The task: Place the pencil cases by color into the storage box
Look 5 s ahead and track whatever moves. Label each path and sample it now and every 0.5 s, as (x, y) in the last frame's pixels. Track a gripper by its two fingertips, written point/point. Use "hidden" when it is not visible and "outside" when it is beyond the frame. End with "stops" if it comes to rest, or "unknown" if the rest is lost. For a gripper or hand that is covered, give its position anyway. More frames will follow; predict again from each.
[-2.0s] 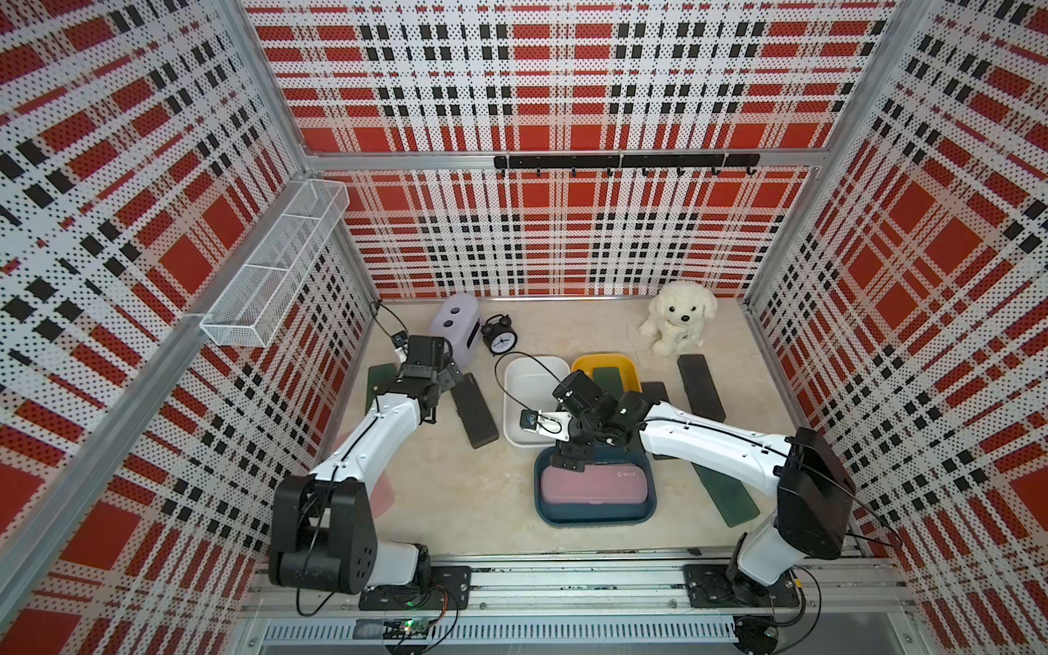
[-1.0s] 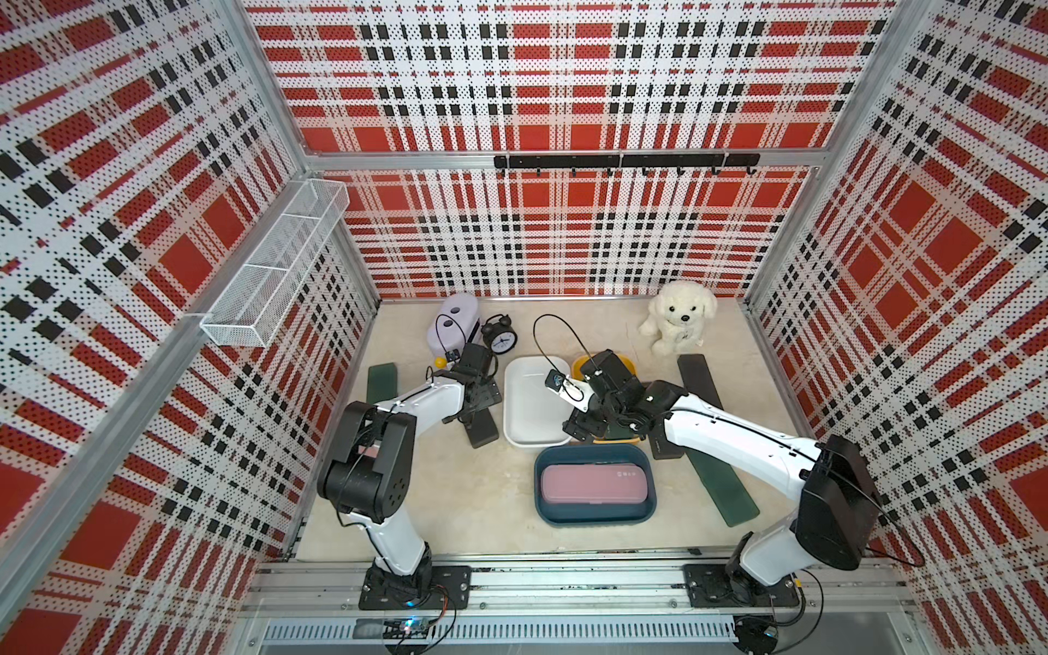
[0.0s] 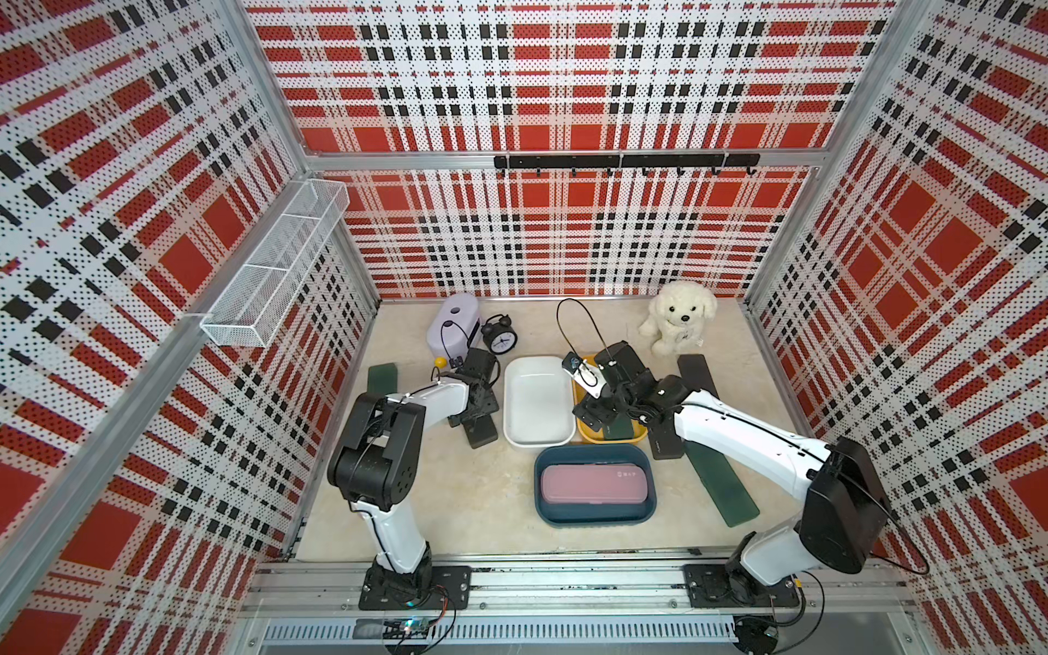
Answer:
black pencil case: (473, 409) (476, 408) (483, 383) (507, 364) (529, 375) (539, 386) (546, 395) (547, 399) stops
left gripper: (458, 411)/(493, 403) (462, 408)/(491, 401) (468, 382)/(499, 378) (492, 364)/(525, 365) (515, 373)/(547, 376) (524, 385)/(557, 386) (531, 393)/(564, 395) (532, 396)/(565, 398) stops
right gripper: (575, 414)/(599, 431) (578, 410)/(602, 428) (595, 391)/(619, 409) (610, 388)/(634, 407) (624, 384)/(647, 406) stops

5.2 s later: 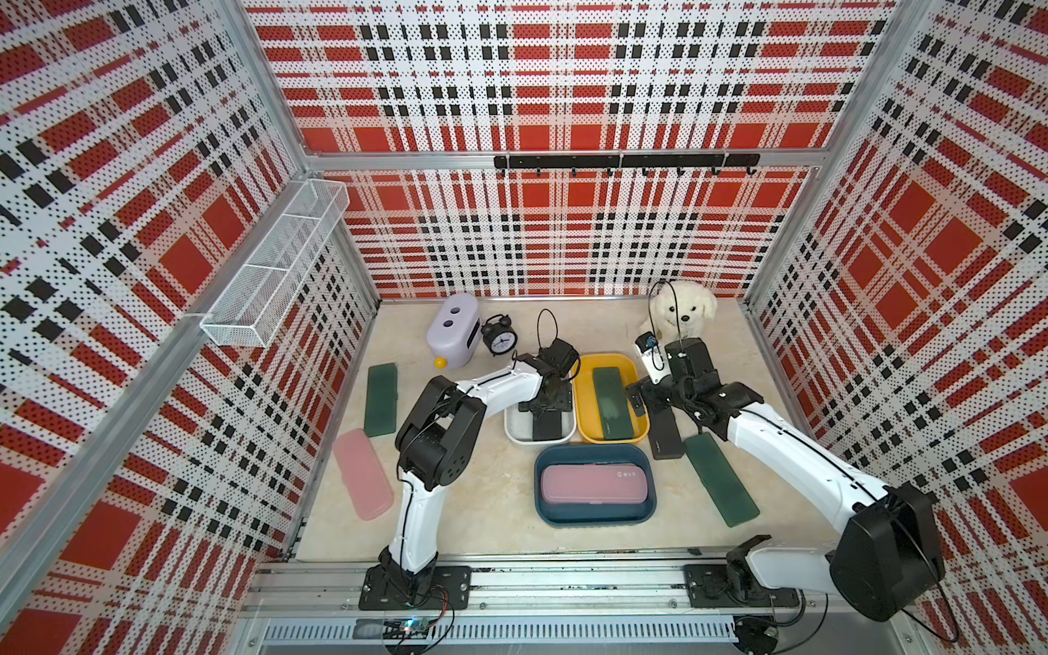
black pencil case: (701, 388) (701, 388) (701, 388) (701, 388) (701, 388) (701, 388) (701, 388) (701, 388) (707, 386) (714, 380) (680, 375)
left gripper: (530, 403)/(567, 404) (528, 400)/(570, 403) (529, 388)/(570, 391) (529, 374)/(567, 378) (528, 366)/(565, 372) (527, 360)/(563, 367) (521, 359)/(557, 366) (519, 359)/(555, 365) (517, 356)/(552, 363) (506, 350)/(538, 360) (496, 351)/(526, 363)
right gripper: (629, 390)/(652, 413) (629, 390)/(652, 413) (645, 383)/(669, 406) (673, 386)/(706, 393) (680, 389)/(719, 389) (680, 390)/(720, 388) (682, 392)/(719, 389) (684, 393)/(719, 390) (690, 390)/(725, 387) (697, 384)/(733, 382) (665, 384)/(701, 379)

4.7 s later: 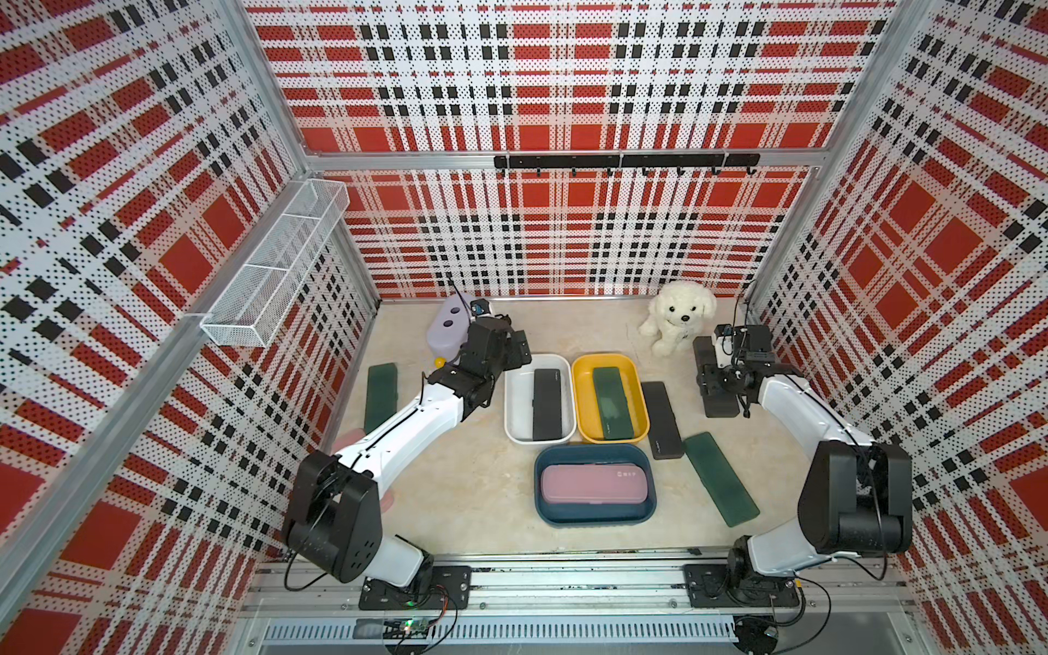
black pencil case: (716, 377) (657, 373) (612, 365) (570, 372) (554, 380) (549, 384) (546, 386) (543, 387) (535, 388) (529, 395) (526, 396)
left gripper: (499, 347)/(530, 359) (493, 354)/(522, 365) (477, 352)/(504, 367) (461, 352)/(484, 367) (453, 353)/(474, 370) stops
right gripper: (699, 382)/(735, 380) (642, 385)/(678, 378) (596, 378)/(633, 372) (554, 384)/(589, 379) (537, 390)/(572, 387) (533, 393)/(567, 390) (530, 395)/(564, 391) (527, 395)/(561, 391) (518, 396)/(553, 391) (513, 403)/(547, 398) (509, 403)/(544, 398)

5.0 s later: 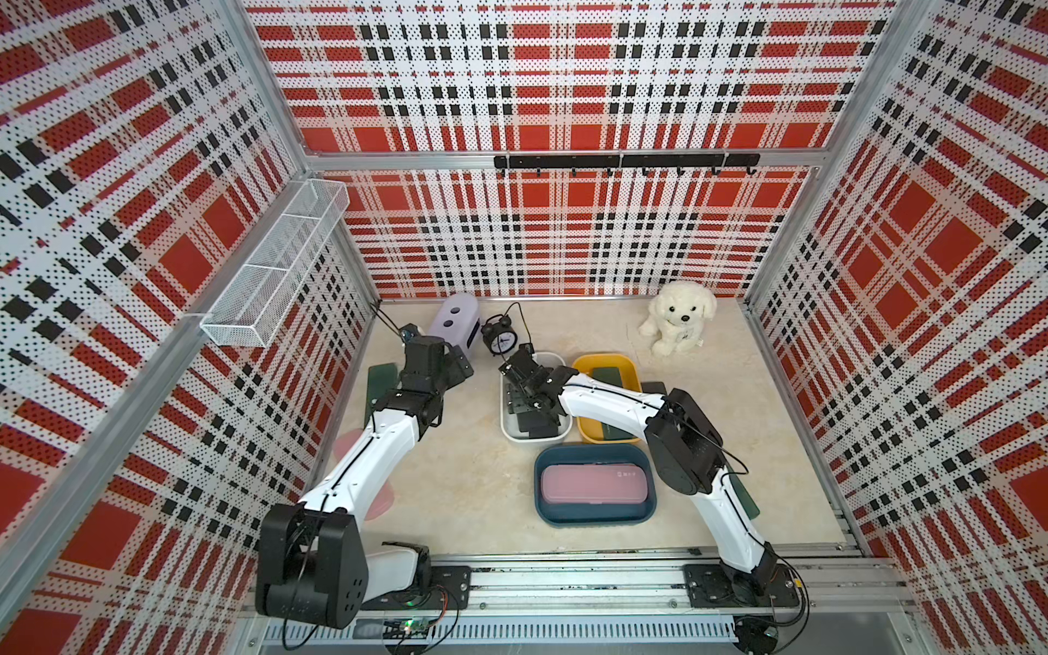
dark green pencil case: (380, 400) (380, 400) (380, 400) (380, 400) (380, 400) (380, 400) (380, 400) (380, 400) (382, 399) (390, 389) (401, 375)
left gripper: (450, 355)/(473, 373) (450, 355)/(473, 373) (442, 356)/(464, 373) (424, 363)/(448, 375) (401, 372)/(431, 378) (379, 381)/(413, 380) (367, 389)/(405, 385) (365, 392)/(404, 389) (366, 394)/(401, 390) (374, 386)/(408, 381) (385, 372)/(421, 365)
right gripper: (509, 403)/(544, 398) (508, 403)/(544, 398) (513, 404)/(549, 402) (525, 401)/(560, 400) (540, 394)/(575, 393) (556, 387)/(589, 386) (563, 385)/(595, 383) stops

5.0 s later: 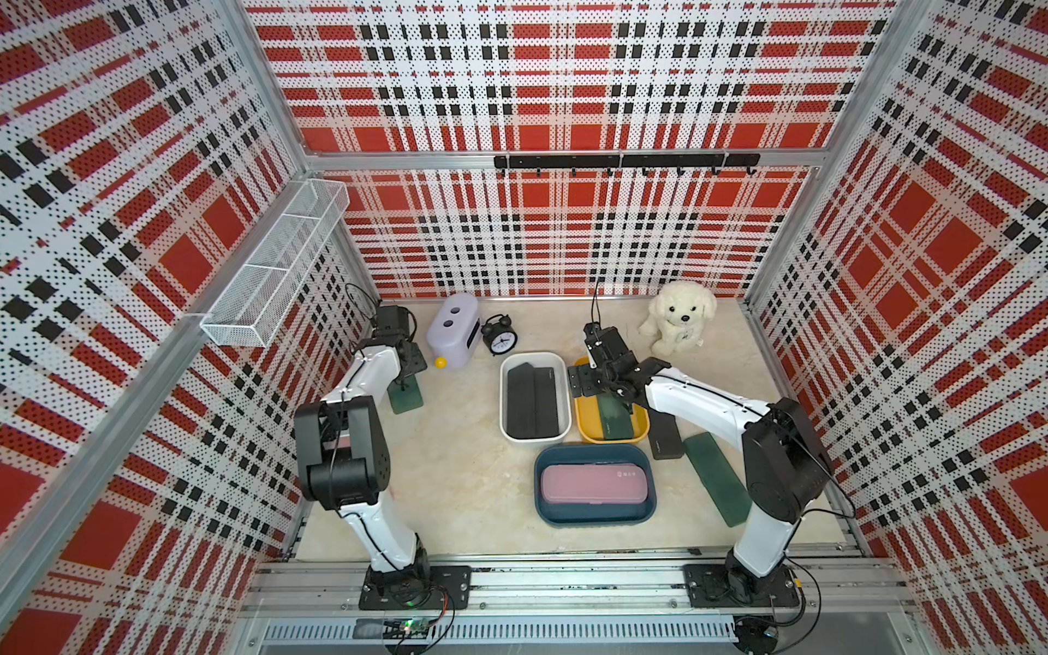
dark green pencil case: (401, 375) (450, 363) (518, 368) (581, 390) (614, 391) (608, 391) (605, 392) stops
left gripper: (385, 372)/(421, 365) (434, 360)/(469, 358) (501, 362)/(535, 365) (565, 383)/(601, 388) (598, 390)/(634, 391) (592, 390)/(627, 393) stops
right gripper: (570, 383)/(603, 382) (593, 369)/(626, 368) (616, 364)/(649, 364) (635, 359)/(668, 359) (645, 359)/(678, 359) (650, 360)/(681, 361) stops

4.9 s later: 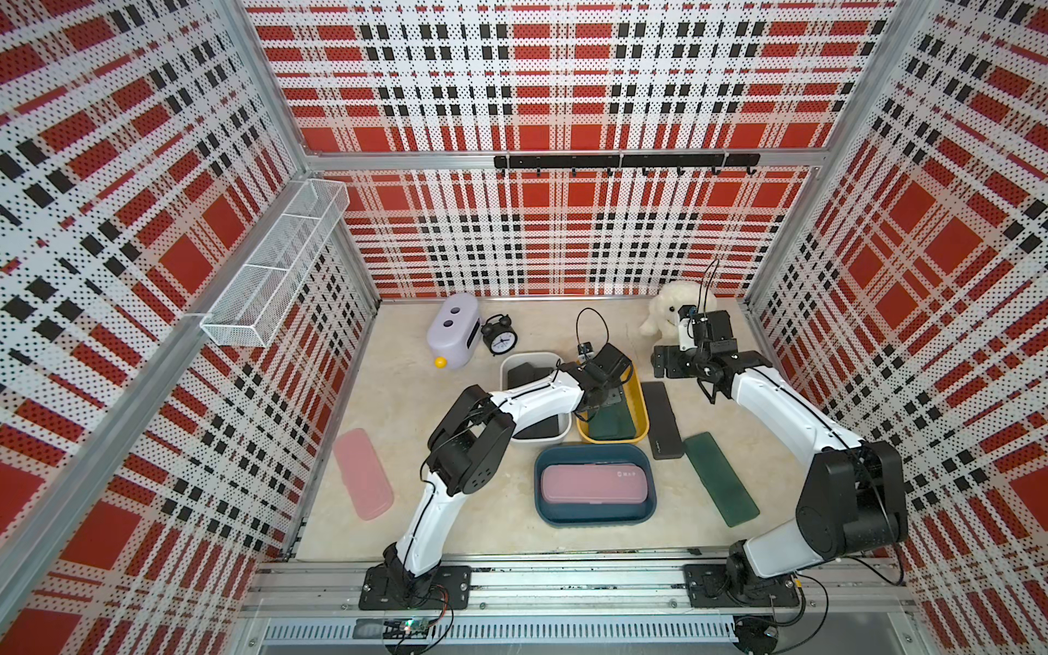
left gripper: (585, 395)/(622, 398) (586, 393)/(624, 396) (598, 381)/(626, 389) (614, 379)/(636, 386) (621, 386)/(640, 391) (620, 392)/(638, 397) (617, 392)/(637, 397) (613, 378)/(636, 384) (595, 363)/(625, 370) (580, 361)/(612, 367) (577, 363)/(610, 370)
right gripper: (653, 362)/(684, 364) (653, 362)/(684, 364) (653, 362)/(684, 364) (657, 362)/(688, 364) (661, 363)/(692, 365) (662, 364)/(694, 366) (666, 366)/(697, 367) (682, 372)/(713, 372) (699, 399)/(729, 403) (693, 440)/(725, 448) (689, 455)/(724, 452)

